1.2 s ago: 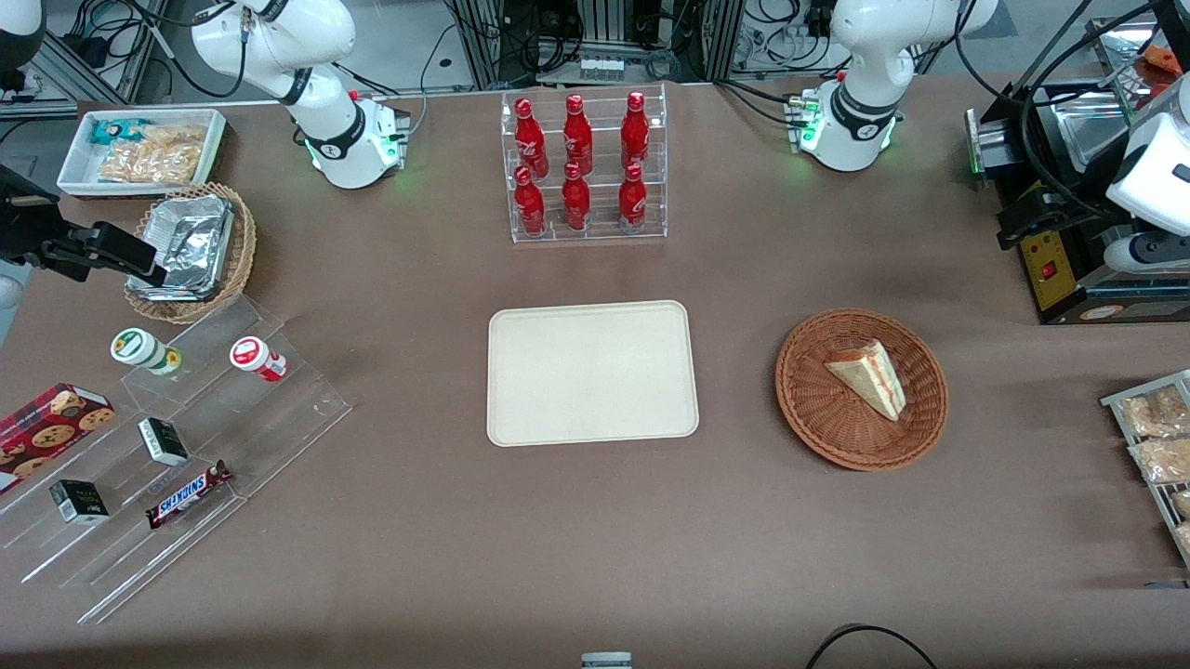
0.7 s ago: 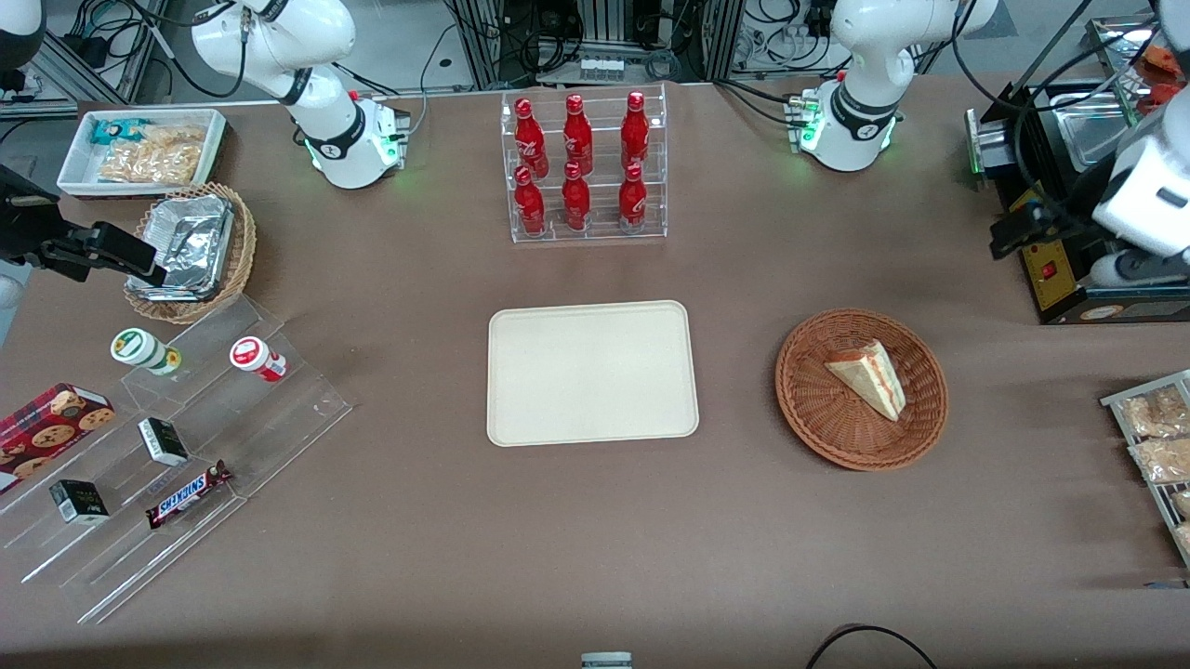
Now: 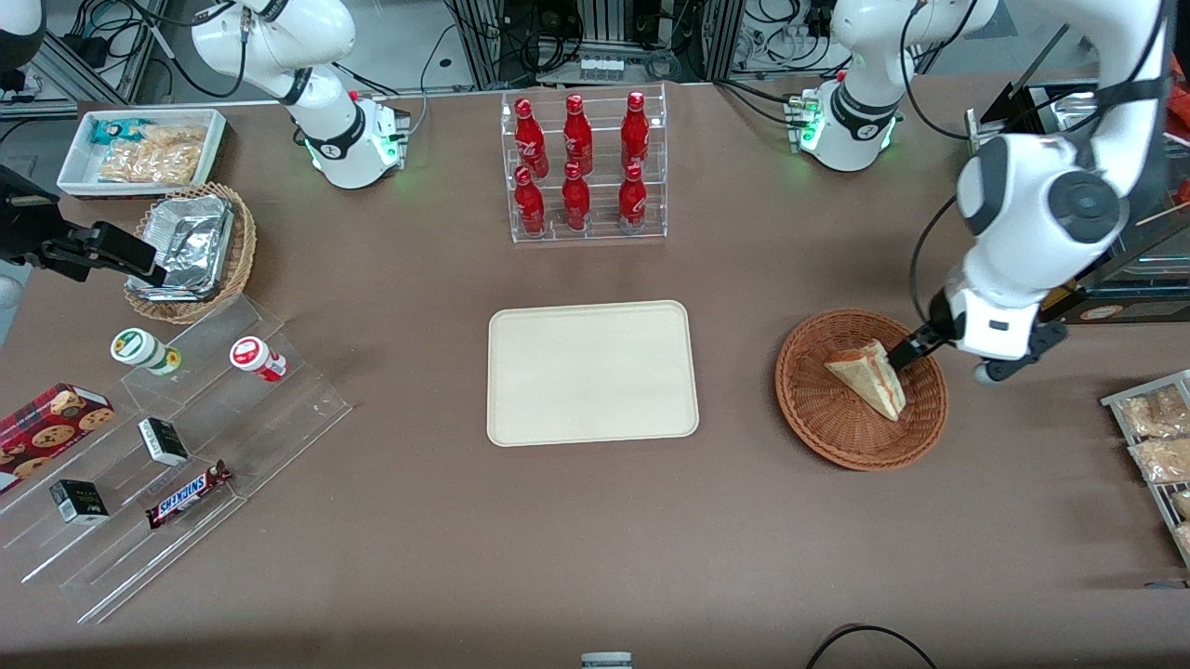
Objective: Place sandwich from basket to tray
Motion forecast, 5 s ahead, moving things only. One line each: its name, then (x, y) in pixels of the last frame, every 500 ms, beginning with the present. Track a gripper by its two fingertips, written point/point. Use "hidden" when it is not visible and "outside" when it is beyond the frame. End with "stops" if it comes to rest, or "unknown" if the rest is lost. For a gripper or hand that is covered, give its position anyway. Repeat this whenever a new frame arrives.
triangular sandwich: (870, 377) (870, 377) (870, 377) (876, 381) (865, 385) (780, 379) (657, 365) (600, 364) (595, 367) stops
gripper: (900, 363)/(944, 335) (864, 368)/(898, 334) (853, 377)/(885, 344) (856, 372)/(871, 357) (892, 370)/(901, 363) (756, 342)/(765, 339) (642, 321)/(651, 320) (591, 328)/(599, 328) (586, 347)/(594, 347) (568, 355)/(603, 354) (626, 350)/(685, 334)

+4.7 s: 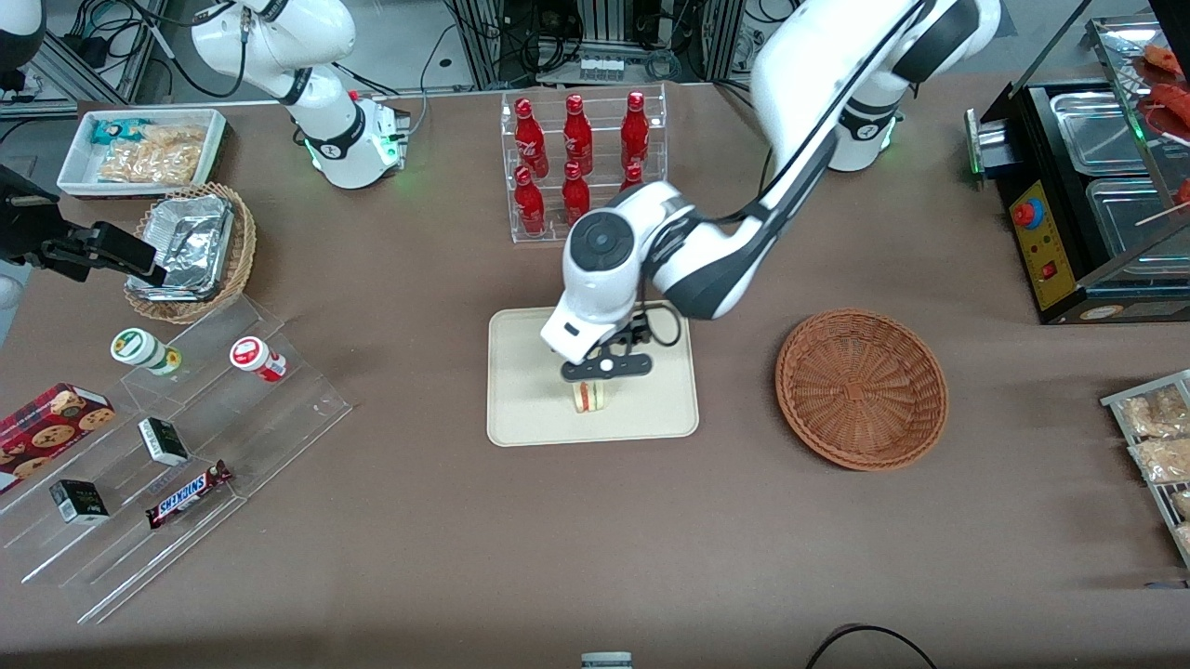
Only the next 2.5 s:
gripper: (576, 354)/(625, 349) (685, 342)/(745, 318) (829, 305)/(894, 274) (916, 254)/(990, 234) (996, 230)/(1071, 218) (1008, 240)/(1086, 237)

